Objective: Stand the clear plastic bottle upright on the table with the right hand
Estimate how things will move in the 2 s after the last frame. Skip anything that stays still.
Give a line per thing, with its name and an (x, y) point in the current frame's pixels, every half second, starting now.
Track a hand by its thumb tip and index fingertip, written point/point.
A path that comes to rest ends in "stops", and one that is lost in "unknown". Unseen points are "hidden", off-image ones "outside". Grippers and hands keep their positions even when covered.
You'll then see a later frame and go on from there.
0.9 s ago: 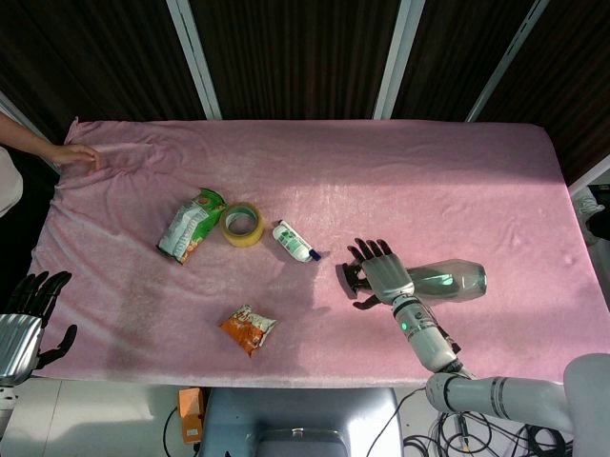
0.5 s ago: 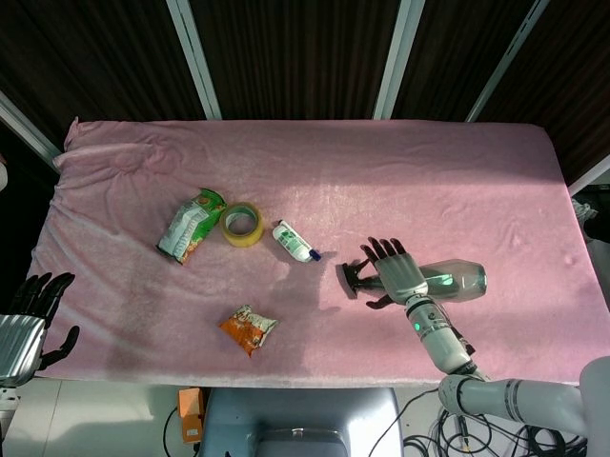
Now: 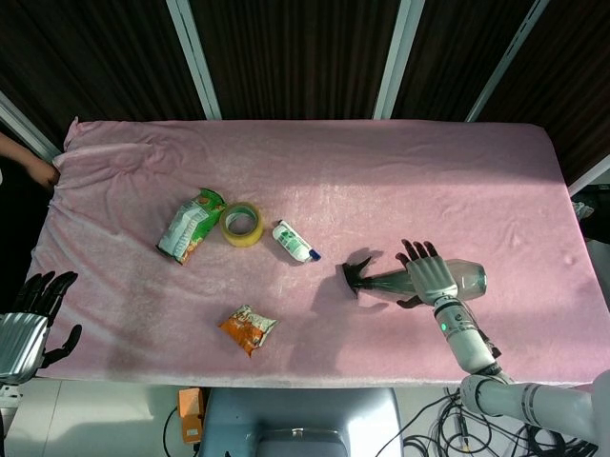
clear plastic spray bottle: (424, 280) (425, 284) (387, 268) (398, 270) (404, 268)
right robot hand: (397, 302)/(396, 255) (386, 290)/(395, 259) (366, 273)/(376, 252) (387, 271)/(404, 245) (396, 272)/(405, 246)
human hand: (57, 177)/(52, 191) (45, 178)/(45, 189) (54, 180)/(50, 193) stops

